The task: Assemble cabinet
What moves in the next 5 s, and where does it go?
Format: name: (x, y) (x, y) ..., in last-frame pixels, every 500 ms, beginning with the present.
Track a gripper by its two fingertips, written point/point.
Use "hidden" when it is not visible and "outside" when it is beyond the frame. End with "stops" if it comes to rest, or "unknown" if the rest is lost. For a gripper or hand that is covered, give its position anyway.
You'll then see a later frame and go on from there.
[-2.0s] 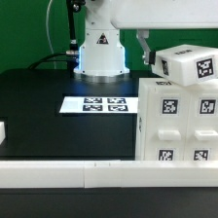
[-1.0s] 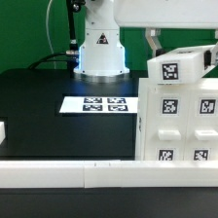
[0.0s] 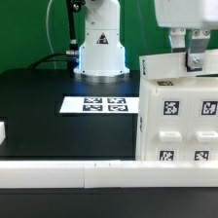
gripper: (179, 61)/(193, 66) (183, 61)/(189, 67) (180, 57)/(197, 63) (179, 39)/outside (171, 40)/outside (171, 41)/outside (178, 49)/(215, 47) (185, 53)/(191, 46) (184, 57)/(186, 49) (182, 68)/(188, 59) (175, 65)/(191, 61)

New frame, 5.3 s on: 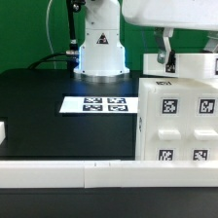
gripper: (170, 63)/(199, 63) (167, 61)/(209, 65) (168, 61)/(206, 67) (178, 64)/(197, 68) (186, 64)/(187, 70) (195, 64)/(183, 71) (193, 44)/(196, 47) (183, 45)/(216, 42) (169, 46)/outside (166, 49)/outside (167, 51)/(216, 45)

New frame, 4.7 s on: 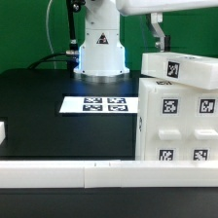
gripper: (168, 50)/outside (169, 59)/(209, 53) (172, 70)/(203, 65) (168, 69)/(206, 66) (167, 67)/(207, 68) (170, 66)/(199, 70) (181, 65)/(186, 69) (169, 59)/(197, 62) (164, 56)/(213, 56) (166, 51)/outside (171, 50)/outside

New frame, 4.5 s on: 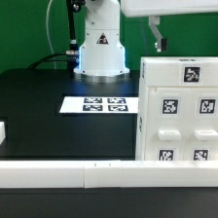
gripper: (166, 51)/outside (171, 50)/outside (171, 48)/(201, 44) (187, 67)/(184, 60) (184, 70)/(183, 64) (176, 68)/(190, 66) (168, 65)/(207, 68) (166, 65)/(207, 70) (173, 64)/(203, 71) (179, 64)/(196, 71) (184, 64)/(191, 72)

